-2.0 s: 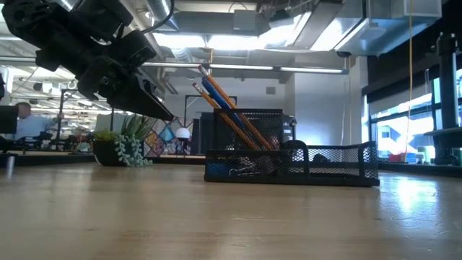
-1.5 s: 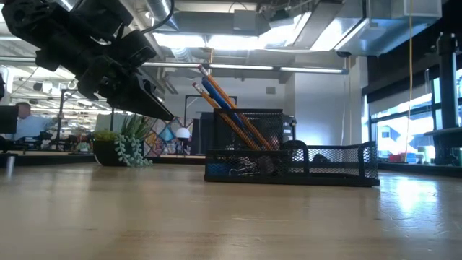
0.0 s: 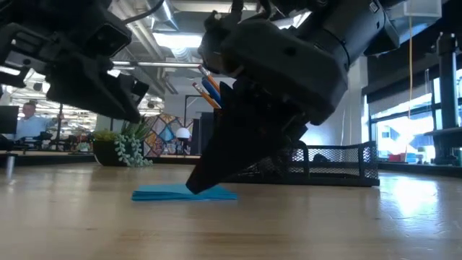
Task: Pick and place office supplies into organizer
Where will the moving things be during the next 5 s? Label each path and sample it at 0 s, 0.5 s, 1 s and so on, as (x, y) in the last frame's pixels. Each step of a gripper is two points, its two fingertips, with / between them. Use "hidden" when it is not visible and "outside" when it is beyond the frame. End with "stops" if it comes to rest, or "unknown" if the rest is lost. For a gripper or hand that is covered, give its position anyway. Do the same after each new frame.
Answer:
blue sticky note pad: (184, 193) (175, 187) (178, 188) (191, 191) (191, 191) (206, 188) (208, 188) (206, 187) (200, 183) (195, 180) (189, 176)
robot's left gripper: (138, 118)/(124, 115) (147, 141)/(132, 140) (165, 181)/(158, 182) (165, 200)/(162, 200) (169, 199)/(167, 199) (186, 189)/(185, 189) (186, 189)/(186, 189) (188, 188)/(188, 188) (187, 188)/(187, 188) (180, 190)/(180, 190) (171, 194)/(171, 194)
robot's right gripper: (194, 193)/(204, 189) (180, 181)/(192, 178) (174, 175)/(187, 173) (208, 173)/(205, 164) (221, 160)/(220, 147) (196, 199)/(196, 173) (195, 203)/(195, 173) (192, 188)/(195, 160) (190, 200)/(192, 171) (193, 198)/(197, 171) (216, 202)/(214, 172)

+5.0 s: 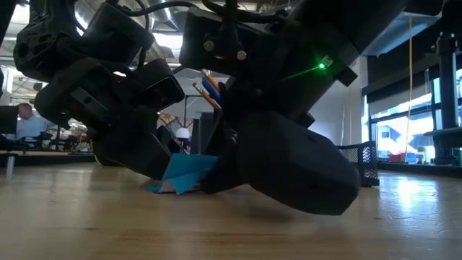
blue sticky note pad: (189, 176) (185, 173) (184, 173) (185, 175) (188, 170) (189, 166) (196, 155) (275, 101) (321, 108) (331, 127) (331, 149)
robot's left gripper: (171, 194)/(171, 194) (171, 195)/(171, 195) (172, 195)/(172, 195) (171, 195)/(171, 195) (172, 195)/(171, 195) (172, 195)/(172, 195) (171, 187)/(168, 186) (154, 174)/(147, 172) (157, 170)/(153, 170) stops
robot's right gripper: (216, 202)/(214, 172) (205, 195)/(204, 165) (188, 189)/(190, 162) (187, 188)/(191, 158) (184, 176)/(189, 153) (184, 171)/(184, 167) (187, 148)/(187, 147) (261, 97)/(261, 97) (317, 98)/(317, 98) (317, 136)/(317, 135) (309, 145)/(309, 144)

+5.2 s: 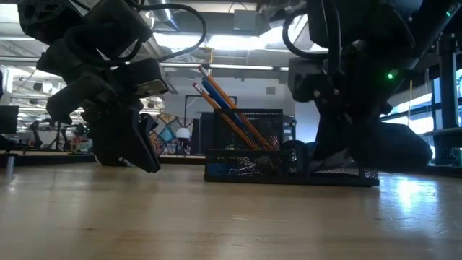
blue sticky note pad: (331, 158) (334, 168) (332, 175) stops
robot's left gripper: (157, 170)/(153, 169) (157, 169)/(153, 169) (157, 169)/(153, 169) (152, 168)/(147, 168) (159, 87)/(155, 84) (154, 49)/(152, 46) (137, 55)/(136, 53) (122, 62)/(121, 60) (126, 72)/(125, 71) stops
robot's right gripper: (315, 157)/(315, 156) (319, 164)/(316, 159) (326, 167)/(319, 154) (340, 132)/(331, 121) (330, 58)/(323, 60) (326, 42)/(320, 48) (348, 47)/(343, 51) (367, 47)/(362, 53) (372, 53)/(367, 59) (364, 68)/(360, 71) (362, 73)/(358, 76)

